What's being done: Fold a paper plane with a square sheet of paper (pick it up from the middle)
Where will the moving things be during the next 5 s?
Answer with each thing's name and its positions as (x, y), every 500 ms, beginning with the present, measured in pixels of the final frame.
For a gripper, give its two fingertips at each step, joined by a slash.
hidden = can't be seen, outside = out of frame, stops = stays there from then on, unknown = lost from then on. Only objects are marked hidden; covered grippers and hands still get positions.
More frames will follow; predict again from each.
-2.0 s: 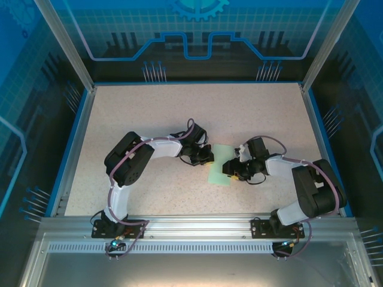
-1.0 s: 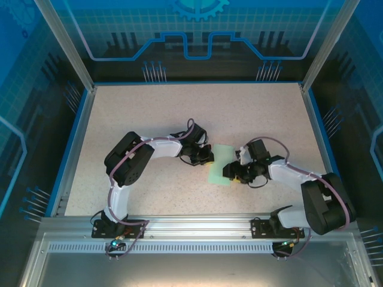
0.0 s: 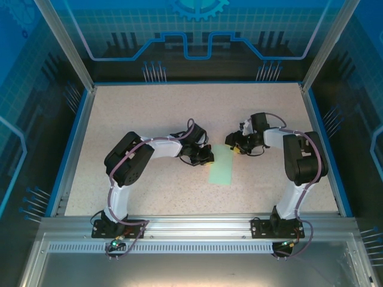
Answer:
robot's left gripper: (212, 163)/(213, 163) (211, 163)/(212, 163) (202, 162)/(207, 160) (191, 167)/(197, 164) (191, 167)/(197, 164) (192, 167)/(197, 164) (194, 172)/(200, 169) (197, 170)/(203, 167) (199, 168)/(205, 165) (200, 168)/(206, 165) (203, 169)/(209, 166)
robot's right gripper: (225, 144)/(231, 148) (224, 142)/(230, 146) (224, 142)/(234, 145) (223, 165)/(234, 167) (220, 168)/(230, 169) (217, 164)/(228, 165) (220, 168)/(225, 168) stops

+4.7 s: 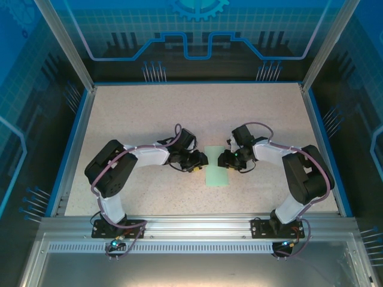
robot's right gripper: (220, 165)/(227, 167) (220, 166)/(227, 167) (220, 166)/(227, 167) (220, 166)/(227, 167) (221, 166)/(227, 167) (221, 166)/(227, 167) (221, 166)/(227, 167) (221, 166)/(227, 167) (222, 166)/(228, 168) (223, 168)/(230, 170) (221, 174)/(229, 176)

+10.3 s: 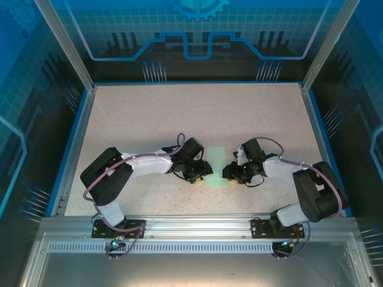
robot's left gripper: (202, 179)/(210, 175) (202, 183)/(211, 179) (205, 182)/(212, 179) (204, 182)/(212, 178) (203, 182)/(211, 178) (202, 183)/(211, 179) (203, 183)/(210, 180) (204, 183)/(210, 180) (208, 183)/(214, 180) (211, 182)/(217, 179) (202, 173)/(209, 169)

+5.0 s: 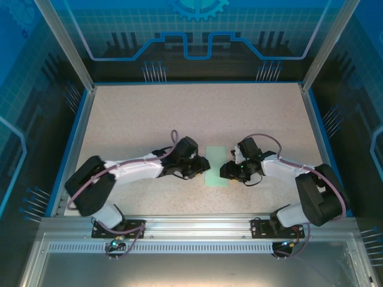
robot's left gripper: (202, 172)/(208, 169) (174, 167)/(180, 162) (172, 169)/(179, 164) (172, 169)/(179, 164) (172, 169)/(179, 164) (173, 171)/(180, 166) (174, 172)/(180, 167) stops
robot's right gripper: (221, 176)/(229, 178) (205, 166)/(218, 163) (205, 171)/(218, 167) (205, 176)/(217, 172) (205, 176)/(214, 173) (205, 177)/(213, 175) (204, 175)/(213, 175) (205, 175)/(212, 174) (203, 175)/(215, 173) (200, 177)/(213, 174) (200, 178)/(212, 175)

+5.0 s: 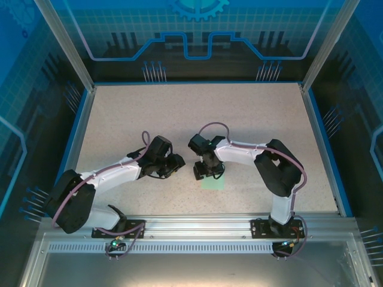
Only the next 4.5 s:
robot's left gripper: (176, 170)/(183, 165) (176, 170)/(183, 165) (174, 167)/(181, 162) (173, 168)/(181, 163) (173, 168)/(181, 163) (173, 168)/(181, 163) (172, 169)/(181, 164) (172, 169)/(180, 163) (178, 171)/(186, 166) (191, 173)/(199, 168)

